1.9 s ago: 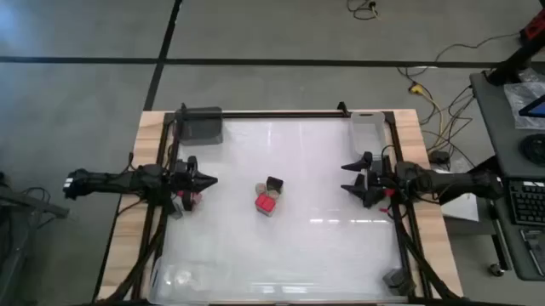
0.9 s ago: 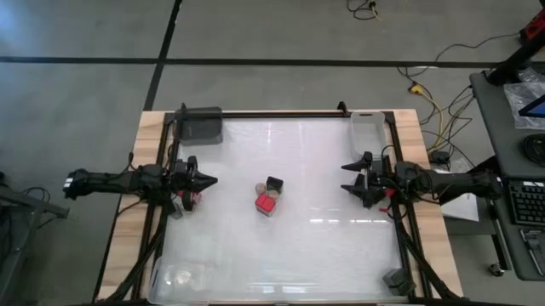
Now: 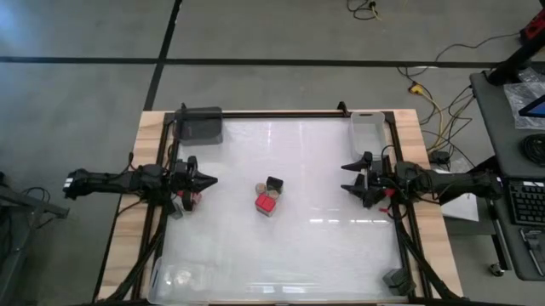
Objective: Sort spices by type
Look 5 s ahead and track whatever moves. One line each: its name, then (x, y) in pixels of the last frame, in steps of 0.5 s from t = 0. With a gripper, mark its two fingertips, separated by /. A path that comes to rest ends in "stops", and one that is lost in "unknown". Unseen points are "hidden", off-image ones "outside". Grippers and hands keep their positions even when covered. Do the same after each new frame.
black-lidded spice tin: (274, 186) (274, 186) (274, 186) (274, 186) (274, 186) (274, 186) (274, 186) (274, 186) (274, 186) (282, 179) (341, 161)
robot's right gripper: (339, 187)/(340, 171) (340, 185)/(340, 169) (338, 173)/(337, 156) (297, 179)/(301, 162) (280, 188)/(283, 171) (274, 193)/(277, 175) (272, 192)/(276, 175) (272, 188)/(275, 176) (272, 186)/(274, 179) (278, 180)/(279, 174) (341, 136)/(347, 133)

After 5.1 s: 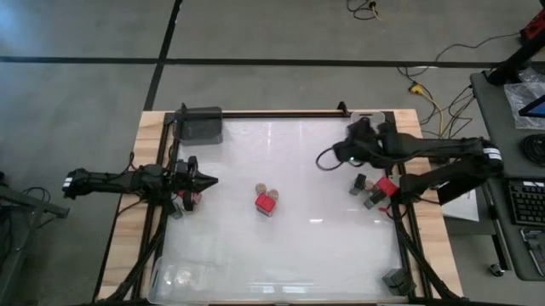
black-lidded spice tin: (355, 157) (360, 151) (364, 146) stops
robot's right gripper: (351, 133)/(357, 131) (364, 133)/(370, 133) (360, 138)/(366, 138) (358, 141)/(364, 142) (358, 145)/(365, 145) (357, 143)/(365, 143) (362, 143)/(377, 142) (351, 157)/(367, 158) (346, 176)/(365, 179) (351, 183)/(368, 186) (351, 179)/(363, 182)

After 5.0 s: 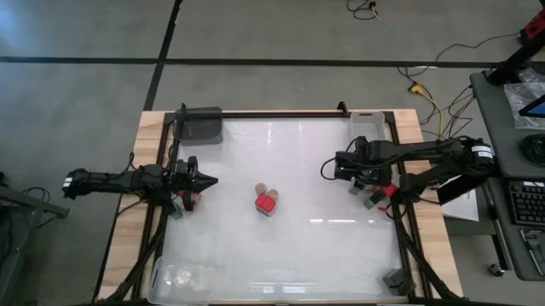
black-lidded spice tin: (359, 184) (359, 184) (357, 162) (362, 133) (362, 134) (358, 137) (357, 139) (357, 138) (357, 135) (362, 135) (368, 142)
robot's right gripper: (351, 179)/(363, 182) (355, 181)/(361, 182) (356, 159)/(362, 159) (380, 131)/(387, 130) (376, 140)/(383, 139) (370, 141)/(377, 140) (369, 143)/(376, 142) (368, 143)/(376, 142) (367, 141)/(376, 140) (381, 138)/(390, 136) (382, 143)/(386, 143)

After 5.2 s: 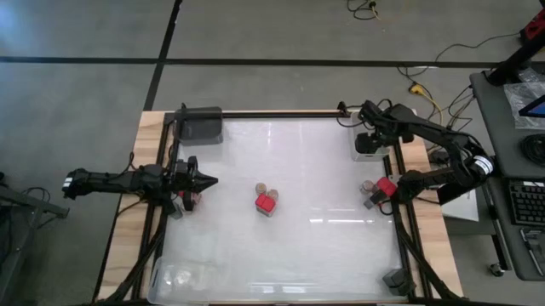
robot's right gripper: (381, 144)/(384, 143) (380, 146)/(384, 145) (374, 142)/(380, 142) (356, 195)/(359, 195) (355, 209)/(359, 210) (366, 207)/(383, 212) (370, 195)/(388, 203) (366, 194)/(378, 200) (360, 198)/(368, 200) stops

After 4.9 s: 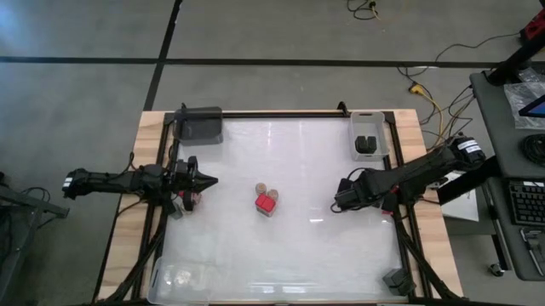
black-lidded spice tin: hidden (359, 184) (366, 169) (377, 144) (379, 145) (381, 145) (380, 146) (380, 146) (380, 146) (380, 146) hidden
robot's right gripper: (360, 195)/(368, 198) (350, 195)/(358, 196) (370, 137)/(377, 136) (383, 141)/(391, 140) (383, 141)/(390, 141) (380, 144)/(387, 144) (379, 145)/(386, 144) (377, 144)/(385, 144) (376, 144)/(385, 144) (375, 141)/(385, 140) (387, 151)/(393, 151)

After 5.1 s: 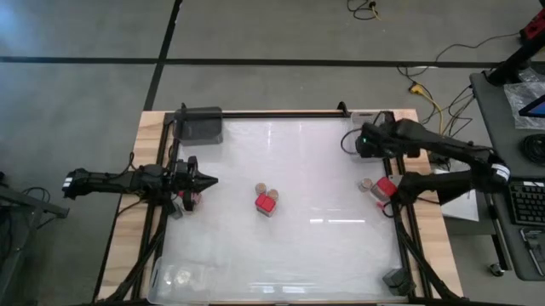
black-lidded spice tin: (393, 278) (393, 278) (393, 278) (393, 278) (393, 278) (393, 278) (393, 278) (378, 267) (353, 249) (327, 231) (322, 211)
robot's right gripper: (381, 152)/(388, 152) (341, 196)/(353, 195) (354, 274)/(371, 266) (383, 282)/(403, 268) (389, 281)/(407, 267) (392, 287)/(409, 272) (392, 288)/(409, 273) (391, 288)/(405, 277) (373, 285)/(387, 275) (338, 226)/(346, 212) (331, 198)/(333, 184)

